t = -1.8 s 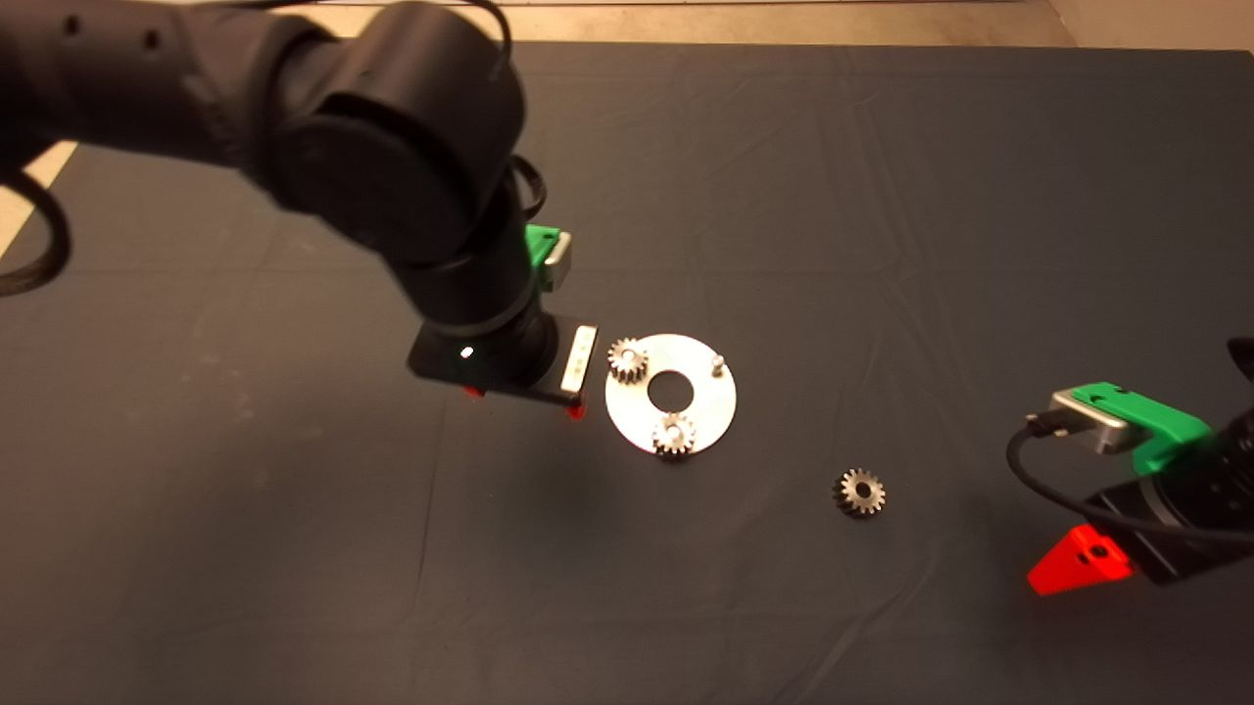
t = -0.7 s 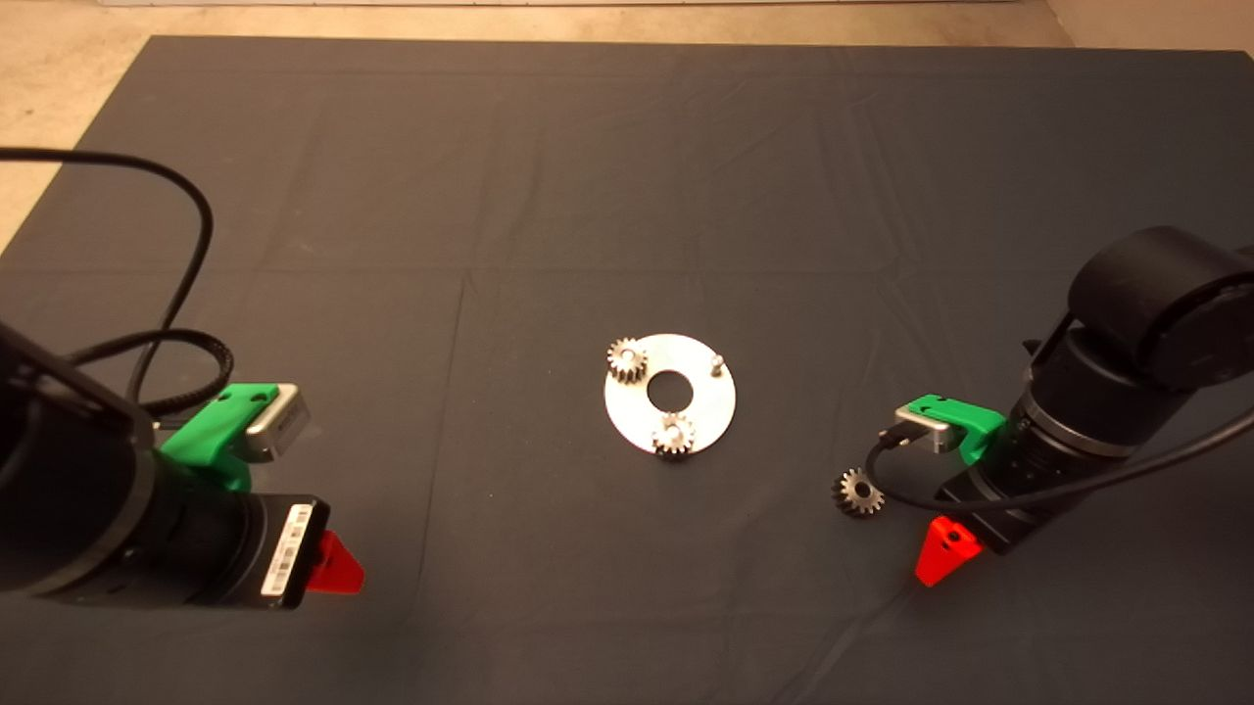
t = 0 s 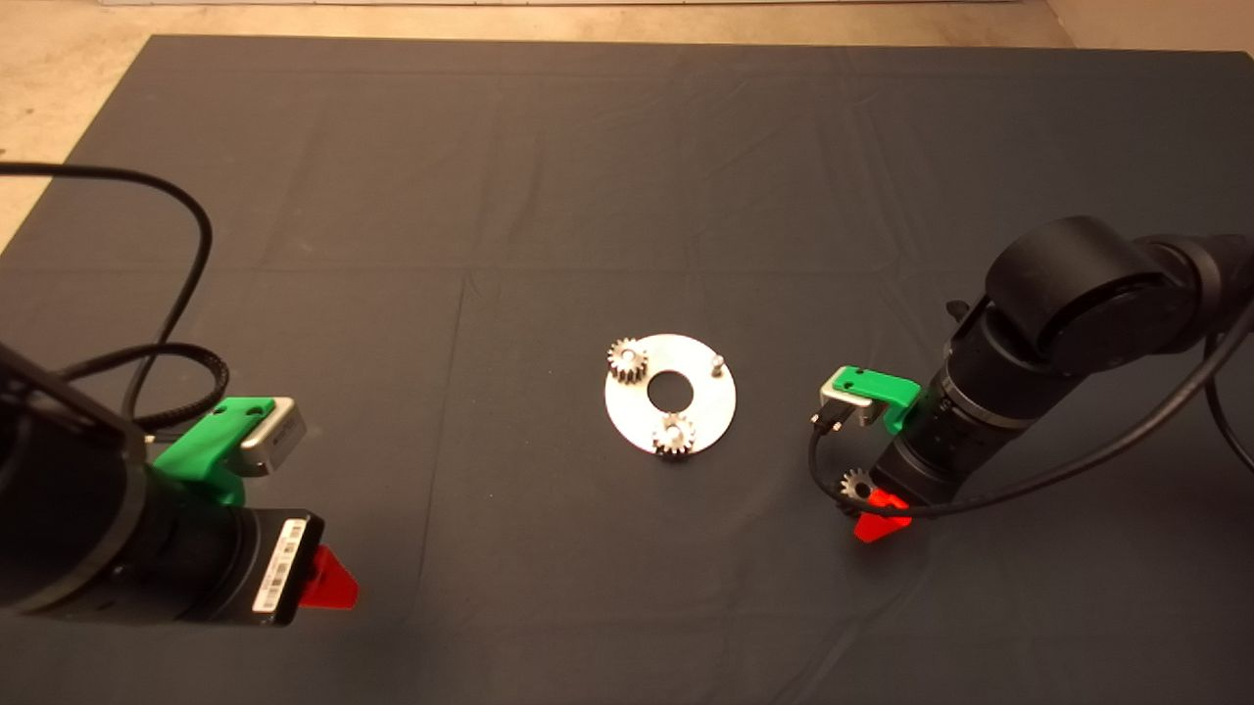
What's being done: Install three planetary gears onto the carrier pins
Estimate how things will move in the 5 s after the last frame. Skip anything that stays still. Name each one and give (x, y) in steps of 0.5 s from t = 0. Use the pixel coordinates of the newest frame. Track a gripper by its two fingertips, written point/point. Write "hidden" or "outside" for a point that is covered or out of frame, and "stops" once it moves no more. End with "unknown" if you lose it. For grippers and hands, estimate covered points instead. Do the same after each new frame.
robot's left gripper: (234, 592)/(339, 589) (234, 589)/(337, 594) (228, 597)/(331, 608) (227, 601)/(329, 612) stops
robot's right gripper: (859, 524)/(903, 465) (858, 515)/(885, 444) (891, 531)/(893, 446) (918, 541)/(911, 449) (911, 562)/(904, 471) (874, 535)/(871, 461) (861, 520)/(860, 458) (858, 511)/(858, 460) (855, 509)/(855, 465) stops

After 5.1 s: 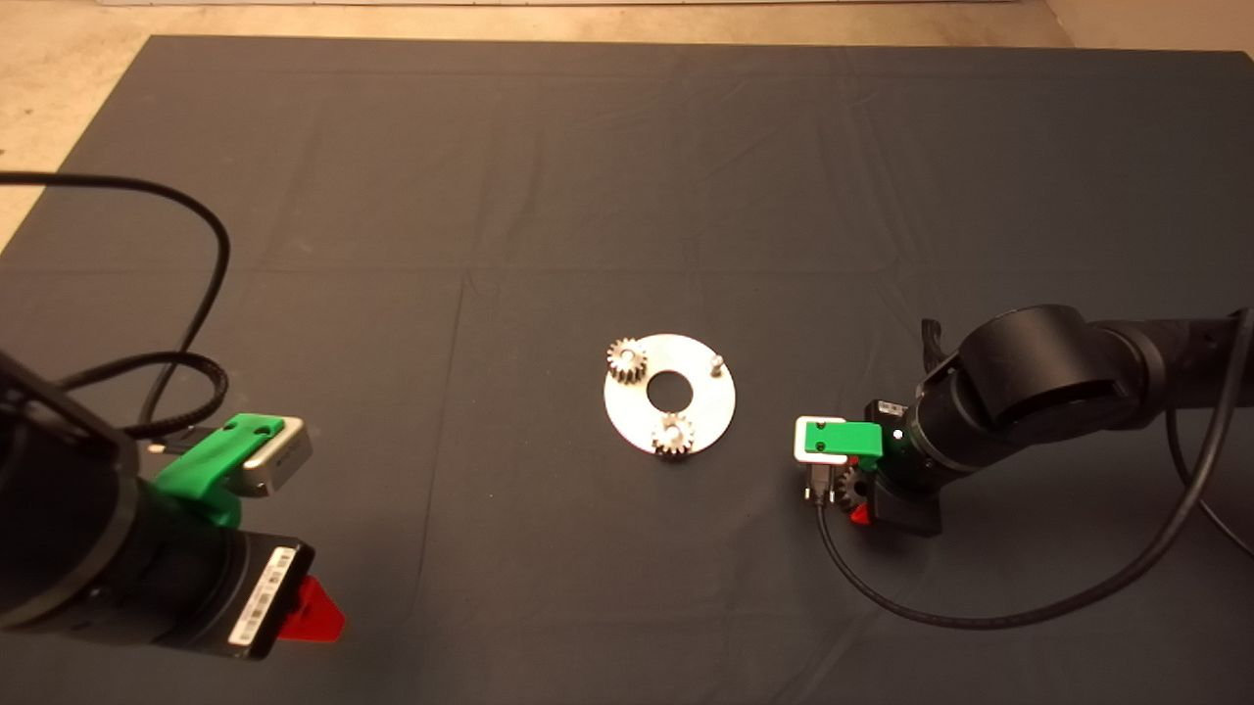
small metal planetary gear: (858, 488) (802, 429) (750, 378) (740, 361) (729, 349) (720, 351) stops
robot's right gripper: (853, 505)/(853, 471) (810, 432)/(818, 401) (744, 390)/(756, 363) (732, 367)/(745, 340) (724, 351)/(737, 324) (715, 354)/(729, 327) stops

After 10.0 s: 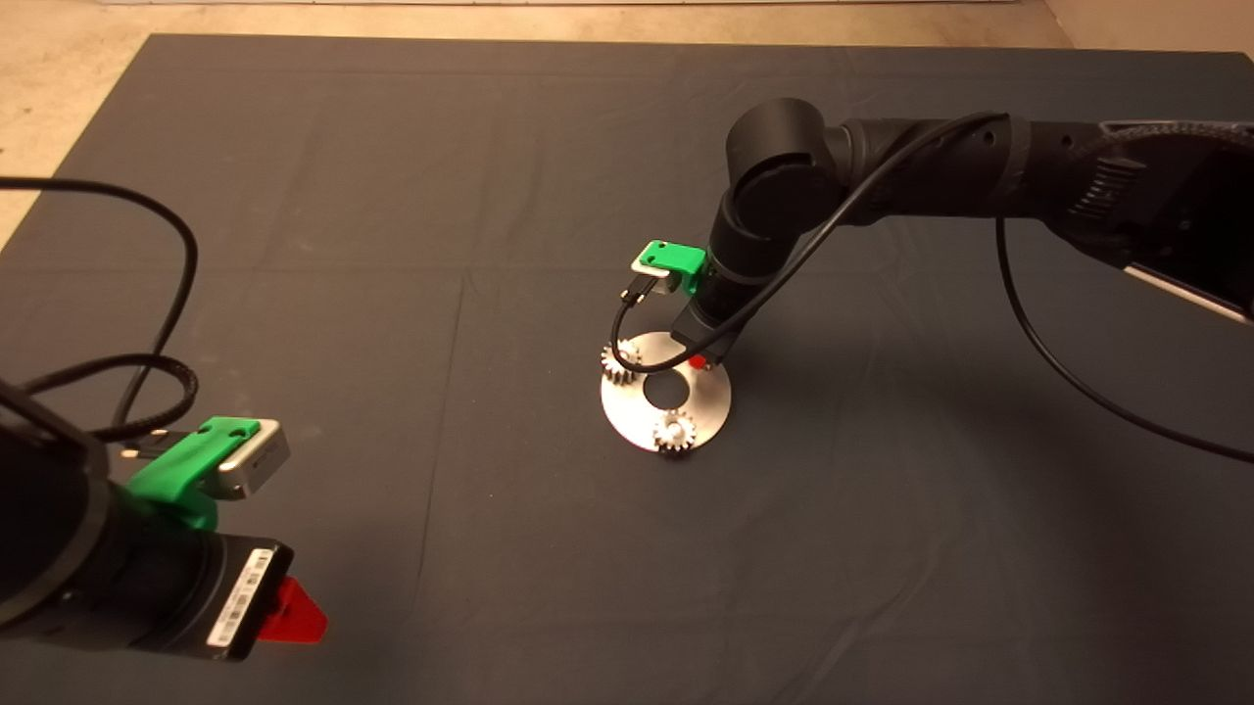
robot's right gripper: (698, 355)/(715, 332) (702, 353)/(719, 331) (705, 353)/(722, 331) (698, 359)/(715, 335) (699, 352)/(717, 330) (702, 350)/(720, 328) (725, 337)/(743, 316) (712, 338)/(731, 317) (702, 346)/(720, 323) stops

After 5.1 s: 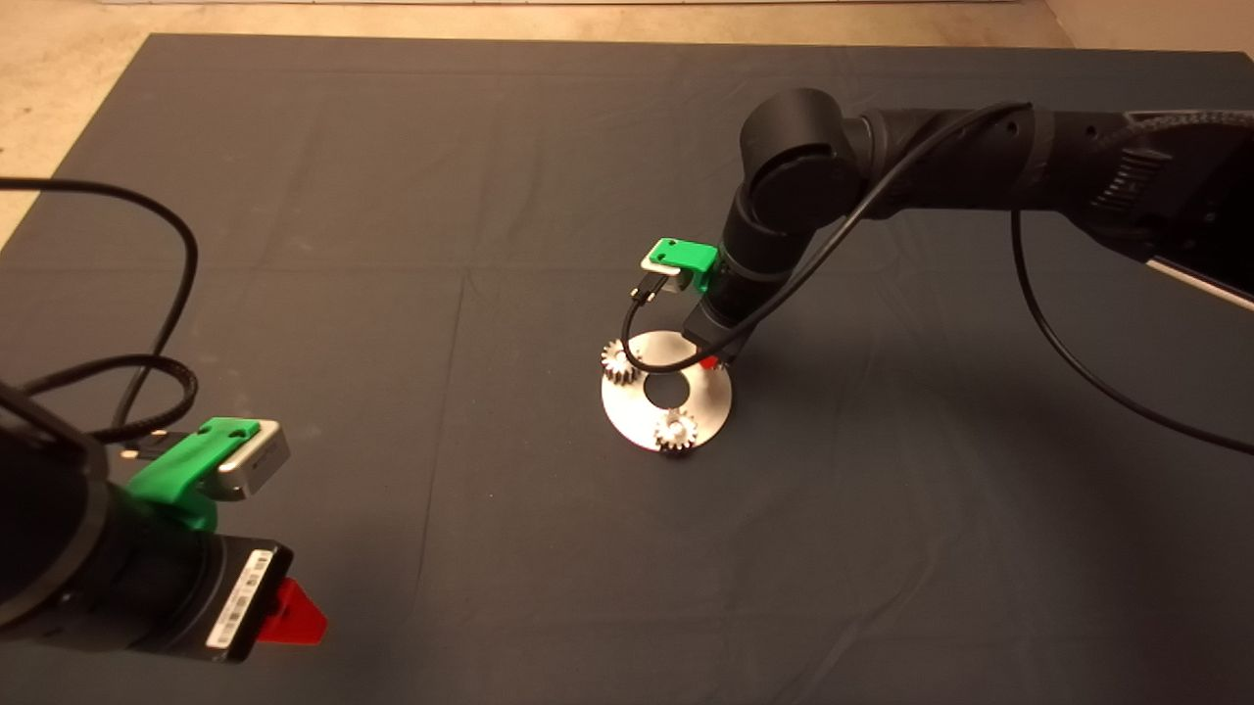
robot's right gripper: (706, 357)/(723, 334) (707, 362)/(724, 339) (707, 361)/(724, 338) (705, 356)/(722, 334) (703, 354)/(720, 331) (703, 359)/(721, 337) (708, 363)/(725, 341) (707, 364)/(726, 341) (706, 363)/(728, 336) (726, 292)/(757, 254) (953, 380)/(1004, 350)

